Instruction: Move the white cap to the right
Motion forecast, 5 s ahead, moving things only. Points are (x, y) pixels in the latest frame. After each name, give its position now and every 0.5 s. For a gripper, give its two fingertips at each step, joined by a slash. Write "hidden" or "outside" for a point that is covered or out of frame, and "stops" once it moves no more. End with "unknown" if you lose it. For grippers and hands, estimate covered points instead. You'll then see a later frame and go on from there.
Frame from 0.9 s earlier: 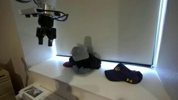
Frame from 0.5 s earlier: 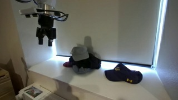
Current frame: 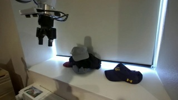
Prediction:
gripper: (51, 46)/(42, 45) (55, 42)/(47, 41) (63, 35)/(57, 35) (64, 38)/(58, 38) (78, 47)/(74, 45) (75, 45)/(71, 44) (78, 42)/(75, 39) (74, 46)/(71, 42) (73, 47)/(70, 44) (81, 51)/(79, 46) (79, 52)/(78, 47)

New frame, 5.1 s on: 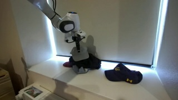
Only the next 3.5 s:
white cap: (80, 54) (80, 54) (81, 53) (88, 51) (106, 55) (121, 72) (122, 79) (122, 80)
gripper: (79, 52)/(78, 47) (79, 52)/(78, 49) (80, 52)/(80, 51) (87, 48)/(87, 47) (106, 46)/(106, 46) (120, 59)/(119, 57) (118, 58)/(117, 55) (95, 44)/(93, 39)

